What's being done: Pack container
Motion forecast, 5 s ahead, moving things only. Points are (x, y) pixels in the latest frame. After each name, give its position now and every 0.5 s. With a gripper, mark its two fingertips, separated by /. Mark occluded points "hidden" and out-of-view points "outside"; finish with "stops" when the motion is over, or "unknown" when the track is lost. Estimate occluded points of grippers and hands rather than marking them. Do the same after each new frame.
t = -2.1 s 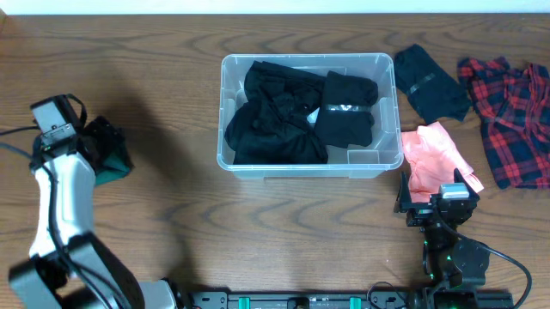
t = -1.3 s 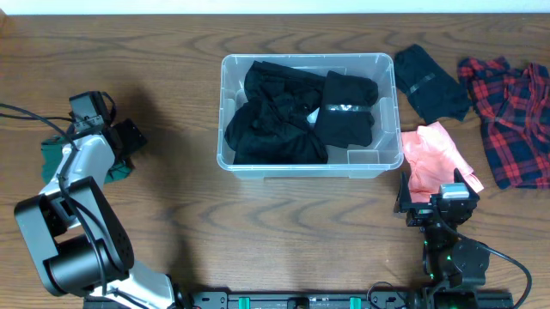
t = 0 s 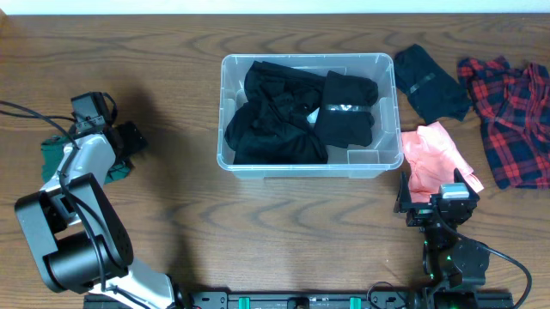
green folded garment: (85, 160) (85, 160) (85, 160) (85, 160) (83, 157) (105, 133) (193, 95) (275, 90) (325, 98) (332, 123) (345, 131)
robot's left gripper: (99, 161)/(132, 141) (98, 161)/(127, 148) (100, 162)/(122, 152) (99, 163)/(128, 152) (105, 157)/(108, 155) (120, 124)/(122, 123) (202, 94)/(204, 94) (278, 95)/(280, 95) (322, 111)/(324, 111) (343, 137)/(345, 137) (353, 142)/(357, 142)

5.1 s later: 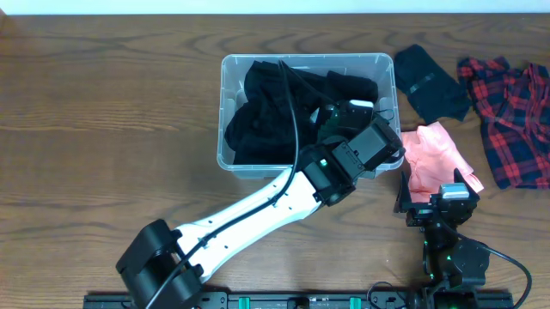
green folded garment: (348, 133) (342, 118) (335, 120) (337, 127) (343, 130) (351, 131) stops
robot's left gripper: (353, 142)/(357, 143) (344, 126)/(347, 127) (336, 127)/(339, 127) (349, 137)/(351, 137) (346, 134)/(381, 136) (346, 116)/(347, 116) (349, 148)/(349, 148) (350, 151)/(351, 152) (341, 149)/(341, 150) (362, 144)/(363, 144) (365, 142)/(366, 142)

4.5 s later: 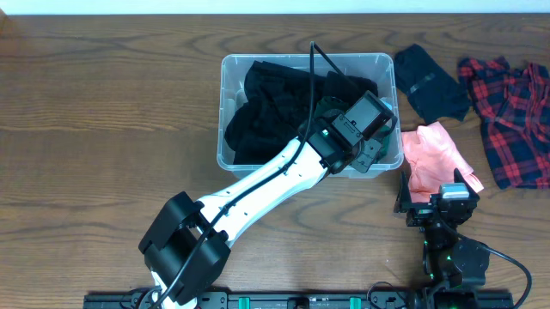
robot's left gripper: (362, 144)/(363, 144) (365, 142)/(366, 142) (359, 143)/(359, 143) (360, 105)/(361, 105) (331, 118)/(332, 118) (323, 78)/(331, 81) (105, 47)/(157, 37) (18, 92)/(68, 69) stops
robot's right gripper: (404, 173)/(452, 171) (404, 173)/(452, 171) (404, 173)/(452, 171) (404, 173)/(452, 171) (404, 173)/(452, 171) (404, 173)/(452, 171) (404, 173)/(452, 171) (404, 173)/(452, 171) (404, 177)/(452, 175) (443, 130)/(501, 134) (455, 143)/(496, 159)

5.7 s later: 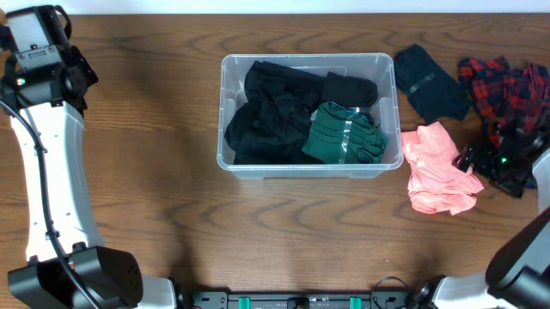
pink garment: (439, 168) (439, 168) (441, 154) (448, 119) (455, 83) (375, 66) (278, 57) (261, 80) (261, 93) (263, 99) (266, 101)
robot's right gripper: (454, 163)/(489, 182) (447, 172)/(477, 189) (450, 173)/(460, 180) (466, 153)/(467, 154) (485, 97)/(487, 98) (371, 41)/(372, 41) (287, 64)/(288, 64) (273, 84)/(274, 85) (273, 92)/(274, 93) (276, 102)/(279, 103) (267, 100)/(302, 97)

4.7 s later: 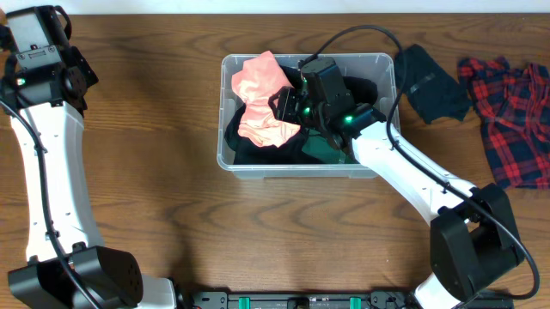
dark navy folded garment: (431, 84) (431, 84) (431, 84) (431, 84) (431, 84) (431, 84) (431, 84) (430, 84) (428, 84) (421, 85) (415, 87)
robot's right gripper: (270, 99)/(288, 104) (274, 100)/(311, 90) (287, 84)/(301, 77) (273, 97)/(275, 96) (269, 95)/(275, 92) (416, 45)/(450, 48) (454, 67)/(496, 82) (435, 71)/(476, 75) (425, 81)/(463, 82) (414, 98)/(447, 105) (410, 91)/(438, 103)

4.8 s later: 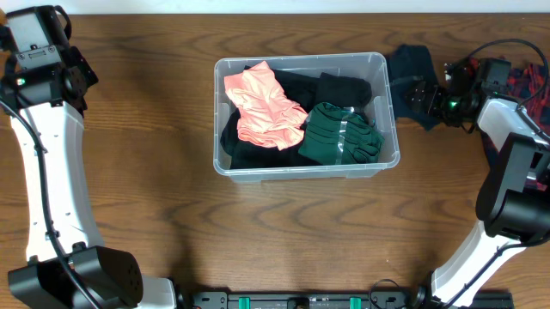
dark navy folded garment: (415, 87) (415, 87) (415, 87) (415, 87) (415, 87) (420, 87) (428, 71) (402, 55) (341, 75) (320, 91) (326, 100)
robot's right gripper: (404, 96)/(431, 108) (434, 69)/(472, 73) (427, 82)/(465, 80) (413, 98)/(447, 95) (415, 98)/(443, 96) (426, 98)/(427, 98) (461, 66)/(461, 66) (395, 54)/(395, 54) (335, 83)/(336, 83) (332, 109)/(332, 109) (338, 114)/(338, 114)

